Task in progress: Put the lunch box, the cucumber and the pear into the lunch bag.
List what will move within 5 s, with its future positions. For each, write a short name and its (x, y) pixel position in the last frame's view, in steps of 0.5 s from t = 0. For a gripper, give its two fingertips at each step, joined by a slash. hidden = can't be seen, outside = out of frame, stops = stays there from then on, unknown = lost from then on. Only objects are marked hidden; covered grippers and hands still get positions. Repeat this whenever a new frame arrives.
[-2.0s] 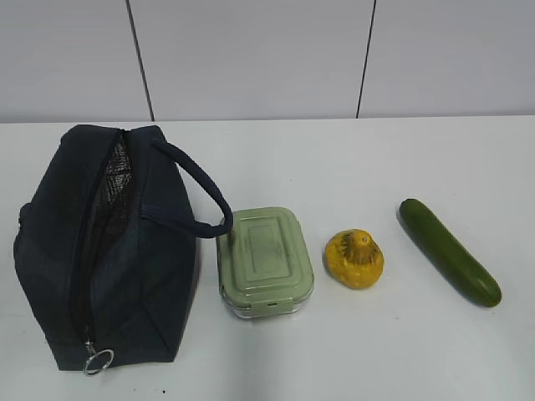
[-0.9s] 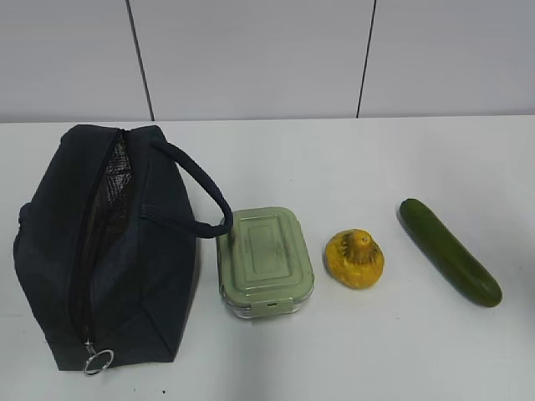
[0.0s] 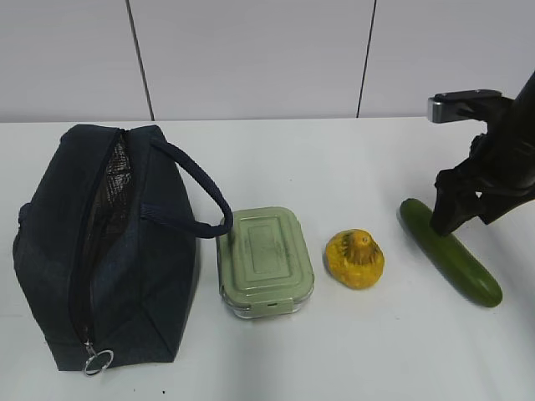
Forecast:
dark blue lunch bag: (109, 249) (109, 249) (109, 249) (109, 249) (109, 249) (109, 249) (109, 249) (113, 249) (113, 246) (119, 239) (123, 236)
green cucumber: (450, 252) (450, 252) (450, 252) (451, 253) (445, 237) (396, 145) (342, 90) (264, 102) (136, 110) (101, 175) (137, 195)
robot's left gripper: outside outside outside outside outside outside outside/(1, 232) (37, 263)/(50, 258) (49, 253)/(49, 253) (58, 233)/(59, 233) (59, 230)/(59, 230)
robot's right gripper: (439, 230)/(478, 219) (414, 216)/(450, 207) (412, 238)/(447, 229) (420, 251)/(446, 244) (413, 231)/(436, 227) (365, 129)/(388, 133) (314, 71)/(334, 85) (231, 86)/(254, 99) (93, 74)/(126, 87) (72, 147)/(101, 161) (110, 188)/(144, 190)

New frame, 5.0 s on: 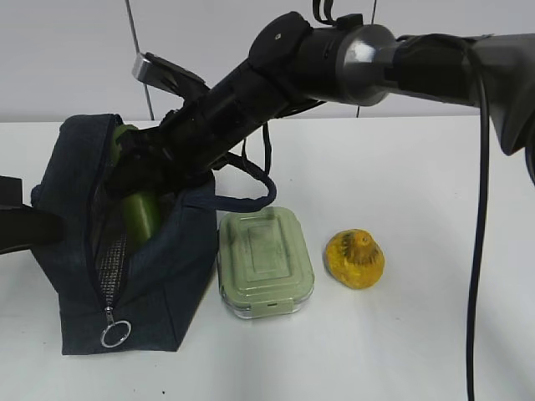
yellow pear: (354, 259) (354, 259) (354, 259) (354, 259) (354, 259) (354, 259) (354, 258) (339, 223) (259, 141) (118, 75) (110, 160)
robot's right gripper: (111, 189)/(144, 190) (95, 134)/(131, 136) (230, 84)/(260, 71) (315, 89)/(349, 70) (364, 198)/(393, 174) (355, 252)/(380, 229) (353, 262)/(372, 244) (347, 235)/(359, 223) (282, 126)/(296, 119) (140, 64)/(159, 68) (131, 164)/(147, 165)

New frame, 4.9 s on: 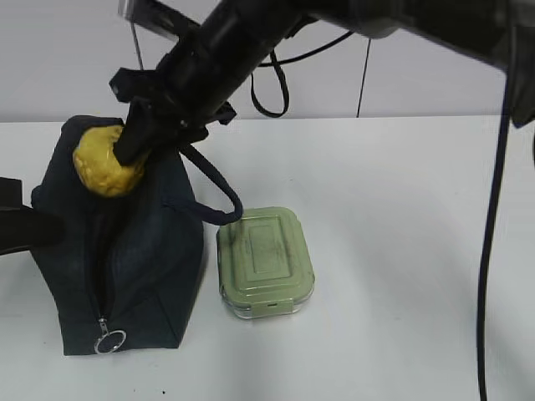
robot's right gripper: (125, 151)/(142, 153) (114, 165)/(152, 169) (136, 131)/(173, 130) (286, 35)/(321, 23) (383, 48)/(416, 48) (345, 151)/(367, 163) (331, 223)/(348, 236) (326, 211)/(343, 225) (317, 185)/(332, 204) (321, 201)/(339, 218) (299, 240)/(322, 256)

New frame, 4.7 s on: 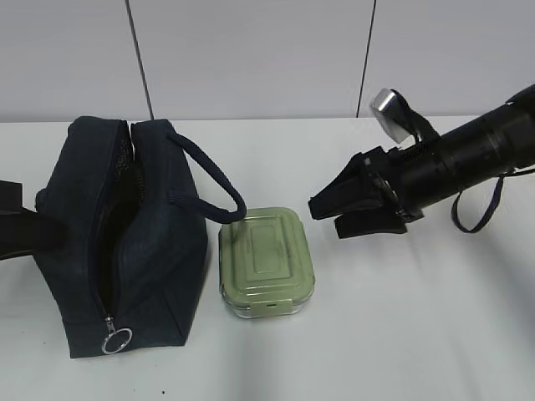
green-lidded lunch box: (267, 262) (265, 262) (263, 262) (262, 262) (261, 261) (271, 256) (295, 228) (306, 174) (287, 82) (194, 107) (100, 131)
robot's right gripper: (312, 211)/(333, 228) (293, 250)/(316, 269) (289, 247)/(310, 267) (271, 245)/(293, 260) (277, 253)/(292, 262) (281, 253)/(294, 261) (321, 232)/(333, 243) (324, 171)/(335, 182) (318, 59)/(327, 77) (187, 66)/(202, 87) (108, 109)/(132, 126)

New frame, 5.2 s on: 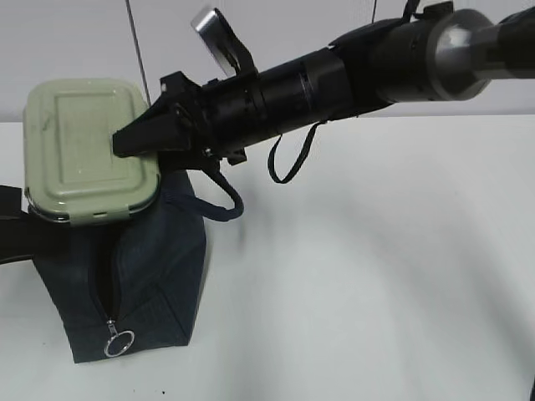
dark blue lunch bag: (124, 240) (128, 239) (132, 238) (130, 238) (130, 238) (130, 238) (132, 237) (163, 217) (199, 212) (235, 214) (256, 215)
green-lidded lunch box: (91, 151) (130, 185) (157, 213) (148, 218) (147, 218) (146, 219) (148, 219) (166, 206) (200, 206) (236, 210) (257, 212)
robot's left gripper: (64, 241)/(64, 241) (66, 240)/(66, 240) (68, 235)/(68, 235) (68, 234)/(68, 234) (68, 234)/(68, 234) (68, 234)/(68, 234) (68, 234)/(68, 234) (81, 205)/(81, 205) (174, 179)/(174, 179) (199, 202)/(199, 202) (200, 201)/(200, 201)
robot's right gripper: (119, 144)/(141, 158) (182, 203)/(204, 208) (166, 184)/(194, 187) (154, 144)/(182, 147) (208, 162)/(235, 157) (192, 165)/(220, 163) (203, 192)/(206, 191) (253, 162)/(254, 162) (314, 123)/(315, 123) (331, 156)/(332, 155) (295, 164)/(330, 145)

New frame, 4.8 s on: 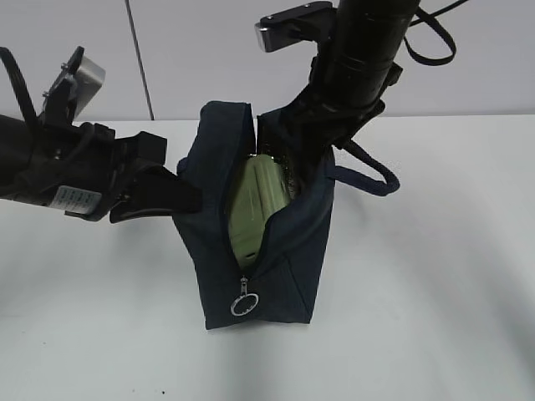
green-lidded lunch box: (257, 212) (257, 212) (257, 212) (257, 212) (257, 212) (256, 212) (255, 211) (253, 211) (247, 209) stops
robot's left gripper: (199, 202)/(199, 202) (200, 200)/(200, 200) (200, 199)/(200, 199) (200, 199)/(200, 199) (200, 199)/(200, 199) (200, 199)/(200, 199) (198, 197)/(198, 197) (196, 196)/(196, 196) (188, 189)/(188, 189) (181, 188)/(188, 185) (180, 210)/(197, 206)
robot's right gripper: (308, 159)/(331, 145) (283, 165)/(320, 149) (309, 81)/(348, 67) (383, 200)/(422, 183) (315, 275)/(354, 272) (335, 234)/(353, 242) (363, 249)/(370, 245) (349, 287)/(354, 276) (348, 281)/(355, 270) (349, 271)/(357, 258) (344, 298)/(351, 277)

